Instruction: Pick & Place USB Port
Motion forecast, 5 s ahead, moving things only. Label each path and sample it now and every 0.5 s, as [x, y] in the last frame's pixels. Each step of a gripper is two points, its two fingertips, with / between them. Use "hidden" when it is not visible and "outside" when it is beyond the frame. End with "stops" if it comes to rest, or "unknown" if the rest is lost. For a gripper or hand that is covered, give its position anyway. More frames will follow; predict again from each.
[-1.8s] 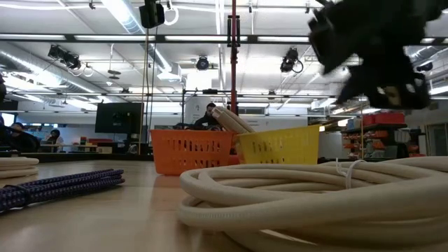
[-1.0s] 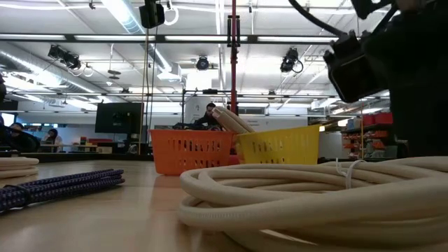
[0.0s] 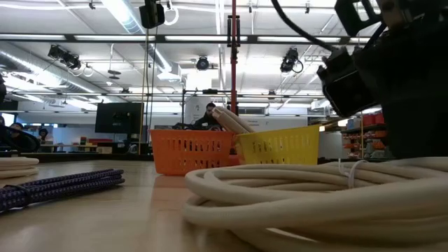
large white coiled cable: [339, 203] [338, 196] [333, 162] [299, 73] [256, 74] [254, 88] [254, 107] [260, 116] [266, 121] stops
robot's left gripper: outside outside outside outside outside outside outside outside outside outside [165, 23]/[166, 7]
robot's right gripper: [400, 164]/[421, 196] [404, 216]/[409, 222] [364, 152]/[366, 155] [328, 73]/[329, 75] [281, 83]/[282, 84] [282, 96]/[283, 97] [281, 101]/[284, 105] [279, 102]/[286, 109] [288, 113]/[302, 121] [239, 51]/[248, 72] outside/[264, 14]

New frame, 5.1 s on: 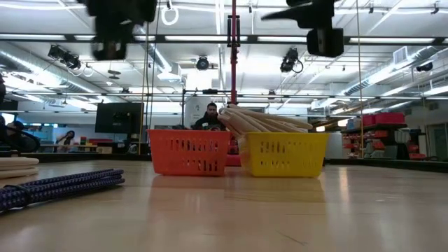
blue braided cable bundle: [49, 190] [49, 190] [49, 190] [49, 190] [49, 190] [52, 190] [56, 192] [94, 164] [131, 137] [165, 99] [191, 44]
robot's left gripper: [136, 42]/[138, 26] [115, 66]/[123, 49] [55, 122]/[74, 101] [5, 137]/[40, 101] [7, 140]/[51, 99] outside/[21, 156] [19, 210]/[79, 173] [34, 223]/[38, 220] [134, 176]/[134, 176] [206, 102]/[207, 102] [207, 29]/[207, 29]
robot's right gripper: outside/[264, 20] [258, 40]/[262, 59] [275, 42]/[275, 60] [280, 40]/[279, 58] [279, 40]/[278, 58] [279, 40]/[278, 59] [279, 40]/[278, 58] [278, 38]/[277, 57] [277, 38]/[276, 56] [279, 51]/[279, 67] [283, 66]/[283, 80]

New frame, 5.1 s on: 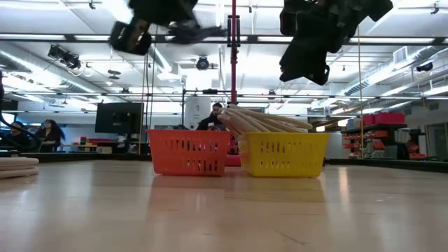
blue braided cable bundle: [196, 33] [182, 55] [177, 75] [180, 94] [188, 114] [195, 126] [198, 133] [196, 134] [194, 134] stops
robot's left gripper: [196, 28]/[196, 28] [172, 55]/[172, 55] [173, 66]/[174, 66] [176, 87]/[176, 87] [185, 111]/[186, 111] [188, 126]/[188, 126] [188, 124]/[198, 118] [225, 63]/[234, 52] [134, 50]/[141, 48] [87, 31]/[92, 27] [15, 20]/[18, 16]
robot's right gripper: [282, 66]/[283, 80] [282, 67]/[282, 80] [279, 69]/[280, 81] [278, 70]/[279, 82] [277, 69]/[278, 81] [277, 68]/[278, 81] [277, 68]/[278, 81] [276, 68]/[277, 80] [278, 69]/[279, 81] [276, 68]/[278, 80] [276, 58]/[276, 72]

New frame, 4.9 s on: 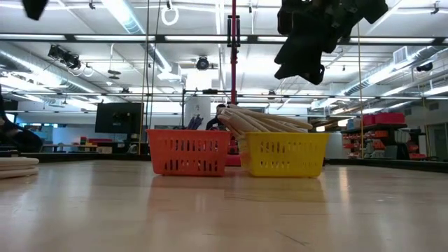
white coiled cable with plugs: [10, 167] [10, 167] [10, 167] [10, 167] [10, 167] [10, 167] [9, 167] [10, 166] [13, 165] [41, 130] [109, 49]
robot's left gripper: [32, 19]/[35, 14] outside outside outside outside outside outside outside outside outside [134, 10]/[135, 4]
robot's right gripper: [277, 63]/[278, 77] [267, 31]/[266, 49] [251, 12]/[253, 32] [250, 5]/[253, 26] [251, 4]/[254, 25] [251, 4]/[254, 25] [251, 4]/[254, 25] [250, 3]/[253, 24] [250, 5]/[253, 25] [248, 16]/[251, 29] [280, 40]/[280, 40]

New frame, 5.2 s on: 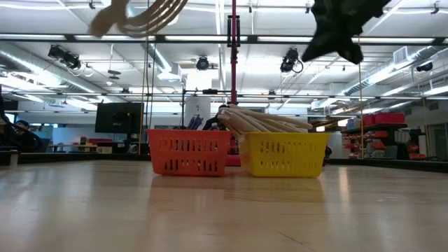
white coiled cable with plugs: [142, 8] [184, 3] [242, 29] [259, 43] [276, 57] [287, 74] [287, 81] [278, 76] [262, 72] [260, 84] [262, 89]
yellow plastic basket: [286, 154] [286, 154] [286, 154] [286, 154] [286, 154] [286, 154] [281, 154] [276, 154] stops
robot's left gripper: outside outside [260, 3]/outside [280, 26]/[282, 22] [295, 19]/[297, 15] [312, 43]/[314, 39] [305, 61]/[307, 56] [299, 54]/[301, 50] [281, 53]/[284, 49] [290, 62]/[293, 58] [294, 67]/[298, 63]
robot's right gripper: [302, 59]/[302, 60] [336, 86]/[336, 87] [347, 90]/[348, 90] [341, 78]/[341, 78] [339, 75]/[340, 76] [337, 74]/[337, 74] stops

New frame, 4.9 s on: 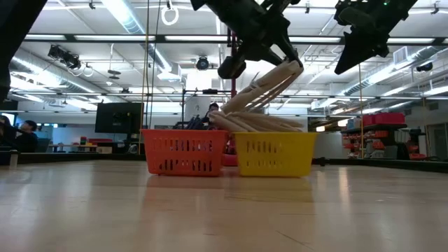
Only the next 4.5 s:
white coiled cable with plugs: [262, 89] [269, 87] [299, 96] [332, 139] [343, 148] stops
robot's left gripper: [293, 68]/[297, 64] [296, 64]/[301, 60] [303, 59]/[311, 48] [305, 57]/[313, 46] [324, 29]/[330, 16] [329, 9]/outside outside outside outside outside
robot's right gripper: [336, 73]/[336, 73] [336, 73]/[336, 73] [336, 73]/[336, 73] [338, 74]/[338, 75] [360, 101]/[360, 101] [350, 102]/[350, 112] [335, 100]/[334, 114] [332, 110]/[333, 121] [331, 129]/[332, 139] [333, 144]/[334, 151]

